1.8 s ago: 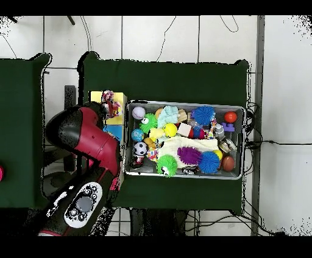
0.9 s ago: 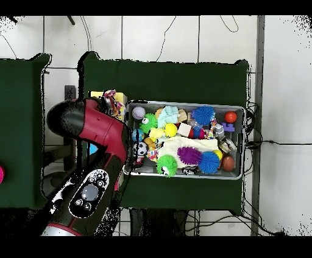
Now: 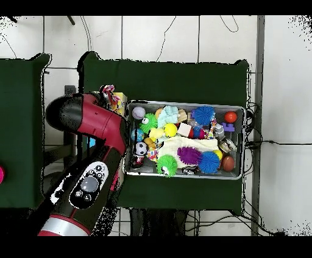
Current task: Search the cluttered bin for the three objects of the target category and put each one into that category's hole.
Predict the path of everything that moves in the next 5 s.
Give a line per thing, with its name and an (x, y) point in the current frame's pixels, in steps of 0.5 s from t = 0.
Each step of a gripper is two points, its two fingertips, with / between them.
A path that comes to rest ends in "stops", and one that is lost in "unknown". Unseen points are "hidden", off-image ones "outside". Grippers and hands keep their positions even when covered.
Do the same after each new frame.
multicolored patterned toy: (113, 102) (112, 102) (112, 102) (114, 103) (115, 104) (115, 104) (115, 104) (115, 104) (116, 106) (115, 109) (112, 110)
gripper: (106, 96)/(106, 96) (107, 96)/(107, 96) (107, 96)/(107, 96) (108, 97)/(108, 97) (109, 97)/(109, 97) (109, 97)/(109, 97) (109, 97)/(109, 97) (109, 98)/(109, 98) (110, 99)/(110, 99) (111, 103)/(111, 103) (109, 107)/(109, 107)

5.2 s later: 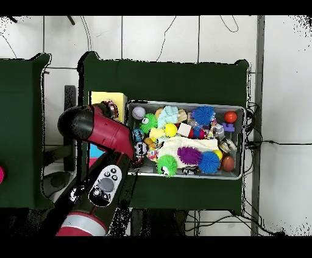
pink bowl: (0, 174) (0, 174) (0, 174) (0, 174) (0, 174) (2, 179) (5, 181) stops
gripper: (110, 107)/(110, 107) (108, 108)/(108, 108) (107, 107)/(107, 107) (107, 101)/(107, 101) (108, 101)/(108, 101) (111, 100)/(111, 100) (112, 100)/(112, 100) (112, 100)/(112, 100) stops

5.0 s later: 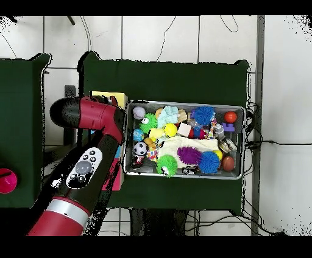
pink bowl: (5, 181) (5, 181) (11, 179) (13, 180) (7, 173) hidden hidden hidden hidden hidden hidden
gripper: (112, 102)/(114, 101) (112, 103)/(114, 102) (113, 106)/(116, 105) (110, 107)/(114, 105) (107, 106)/(113, 104) (107, 106)/(113, 104) (110, 102)/(110, 102) (106, 101)/(106, 101) (104, 97)/(104, 97) (105, 90)/(105, 90) (110, 91)/(110, 91)

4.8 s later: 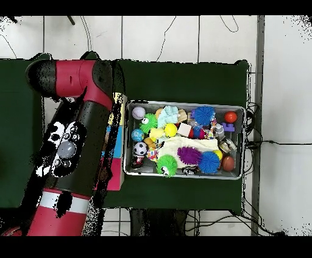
gripper: (109, 90)/(109, 90) (110, 92)/(110, 92) (113, 102)/(113, 102) (117, 109)/(117, 109) (110, 107)/(110, 107) (107, 109)/(107, 109) (110, 113)/(110, 113) (113, 113)/(113, 113) (112, 109)/(112, 109) stops

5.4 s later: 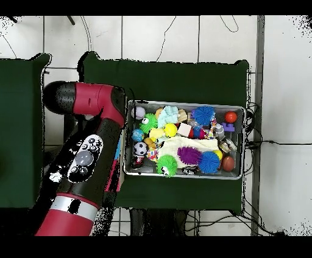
gripper: (112, 106)/(112, 106) (110, 102)/(110, 102) (108, 100)/(108, 100) (118, 92)/(118, 92) (120, 90)/(120, 90) (131, 91)/(131, 91) (151, 98)/(151, 98) (172, 100)/(172, 100) (176, 106)/(176, 106) (171, 114)/(171, 114) (168, 114)/(168, 114)

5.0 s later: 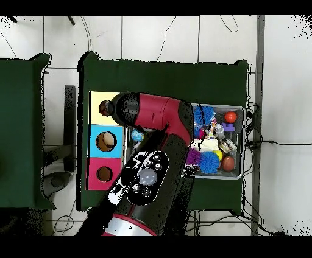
gripper: (168, 114)/(168, 114) (164, 116)/(164, 116) (162, 124)/(162, 124) (158, 130)/(165, 128) (155, 131)/(165, 128) (150, 129)/(160, 127) (150, 127)/(160, 124) (153, 125)/(162, 122) (158, 129)/(167, 126) (158, 129)/(167, 126) (156, 132)/(165, 130)

